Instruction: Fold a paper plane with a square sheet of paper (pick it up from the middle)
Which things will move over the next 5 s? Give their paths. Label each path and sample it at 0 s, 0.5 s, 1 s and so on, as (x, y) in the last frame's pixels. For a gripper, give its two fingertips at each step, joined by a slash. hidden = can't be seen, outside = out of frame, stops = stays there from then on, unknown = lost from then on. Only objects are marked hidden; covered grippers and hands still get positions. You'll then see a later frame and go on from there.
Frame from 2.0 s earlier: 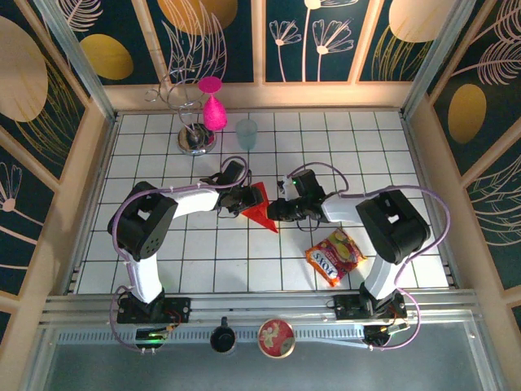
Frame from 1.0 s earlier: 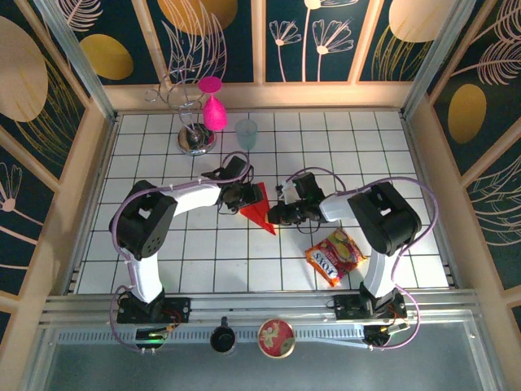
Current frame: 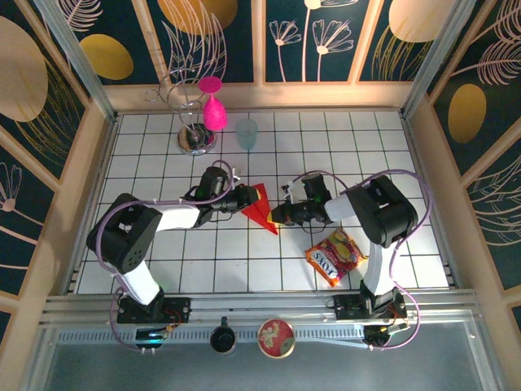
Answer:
robot's right gripper: (268, 219)/(268, 219) (268, 219)/(268, 219) (268, 219)/(268, 219) (268, 218)/(269, 219) (270, 220)/(272, 221) (272, 223)/(274, 223) (272, 223)/(273, 224) (272, 223)/(273, 224) (272, 224)/(274, 224) (275, 228)/(276, 228) (275, 215)/(278, 216)

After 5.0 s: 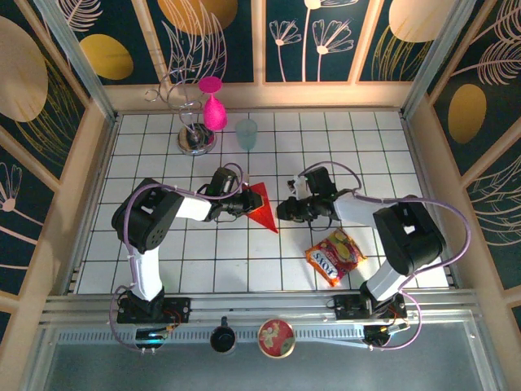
robot's right gripper: (275, 216)/(278, 216) (265, 218)/(266, 219) (266, 220)/(268, 221) (267, 222)/(268, 223) (267, 223)/(268, 223) (270, 229)/(272, 229) (269, 227)/(271, 227) (264, 216)/(265, 216) (268, 223)/(269, 223) (277, 233)/(277, 233) (266, 214)/(266, 214)

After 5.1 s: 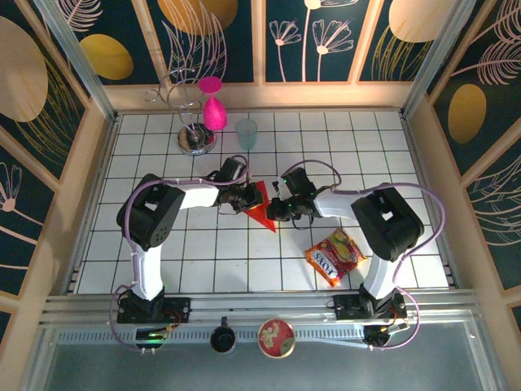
red folded paper: (257, 204) (257, 204) (259, 205) (258, 205) (258, 205) (258, 205) (258, 204) (258, 204) (258, 204) (258, 177) (251, 169)
robot's left gripper: (260, 203)/(261, 202) (256, 194)/(258, 194) (259, 206)/(261, 205) (256, 200)/(258, 200) (247, 186)/(249, 185) (235, 176)/(237, 175) (231, 180)/(237, 177) (232, 193)/(239, 186) (234, 191)/(241, 184) (238, 179)/(245, 170) (250, 175)/(254, 170)
robot's right gripper: (267, 215)/(267, 215) (268, 218)/(268, 218) (269, 220)/(269, 220) (270, 220)/(270, 220) (270, 220)/(270, 220) (269, 219)/(270, 219) (264, 189)/(270, 190) (267, 196)/(273, 198) (265, 196)/(265, 196) (263, 170)/(263, 170) (261, 163)/(261, 163)

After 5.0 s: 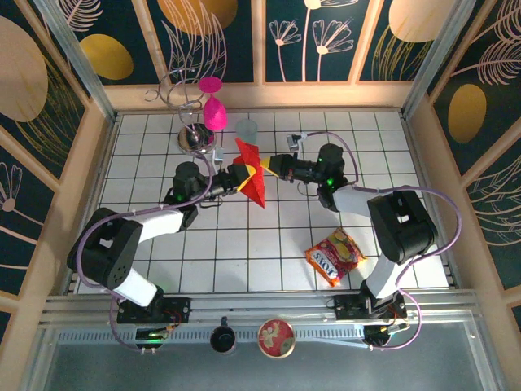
red folded paper: (251, 169) (252, 167) (252, 166) (244, 164) (221, 160) (247, 172) (259, 178) (265, 184) (267, 190) (263, 189) (261, 189)
robot's left gripper: (250, 175)/(254, 170) (254, 169)/(255, 167) (255, 171)/(255, 170) (243, 159)/(244, 159) (234, 163)/(235, 164) (247, 180)/(248, 180) (256, 186)/(261, 189) (271, 197)/(283, 201) (248, 185)/(265, 184) (248, 191)/(263, 189) (249, 194)/(261, 189)
robot's right gripper: (261, 163)/(261, 163) (263, 160)/(263, 160) (265, 161)/(265, 163) (295, 154)/(302, 158) (323, 161)/(334, 166) (335, 168)/(345, 174) (336, 168)/(346, 175) (334, 169)/(345, 176) (309, 176)/(321, 183) (288, 182)/(300, 190) (279, 188)/(289, 197)

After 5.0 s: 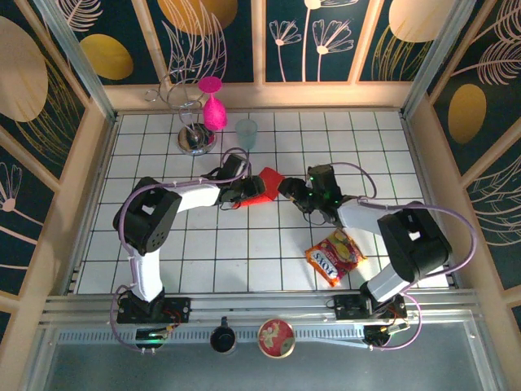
red folded paper: (261, 189) (258, 196) (258, 198) (259, 198) (259, 198) (259, 198) (258, 198) (258, 198) (258, 198) (263, 191) (279, 191)
robot's left gripper: (249, 194)/(261, 189) (246, 204)/(255, 196) (246, 206)/(254, 197) (248, 203)/(256, 194) (250, 206)/(257, 198) (246, 203)/(253, 197) (244, 207)/(250, 199) (245, 207)/(250, 199) (245, 206)/(251, 199) (241, 191)/(253, 185) (254, 197)/(269, 202)
robot's right gripper: (279, 188)/(289, 197) (269, 195)/(277, 204) (263, 201)/(270, 209) (261, 203)/(268, 211) (260, 203)/(268, 210) (260, 203)/(268, 210) (265, 205)/(272, 212) (263, 203)/(267, 207) (264, 199)/(265, 200) (271, 196)/(272, 196) (284, 195)/(284, 195)

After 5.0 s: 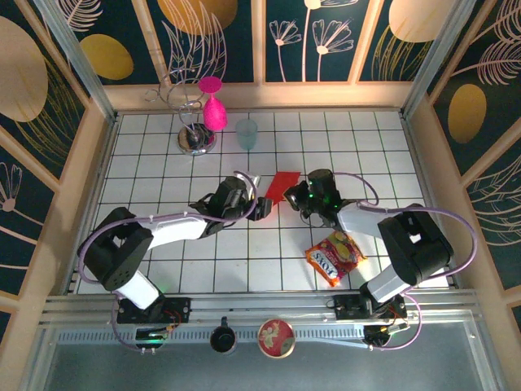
red folded paper: (279, 191) (279, 191) (278, 193) (278, 194) (277, 195) (280, 200) (280, 204) (280, 206) stops
robot's left gripper: (254, 197)/(269, 202) (262, 197)/(274, 209) (268, 199)/(274, 206) (269, 202)/(272, 205) (271, 210)/(271, 211) (278, 210)/(278, 210) (280, 207)/(280, 207) (278, 209)/(278, 209) (276, 211)/(277, 210) (270, 213)/(274, 211) (262, 213)/(270, 210)
robot's right gripper: (284, 194)/(285, 195) (284, 195)/(284, 195) (283, 197)/(283, 197) (281, 192)/(286, 201) (295, 180)/(302, 191) (295, 187)/(305, 196) (288, 195)/(298, 201) (283, 194)/(294, 199) stops

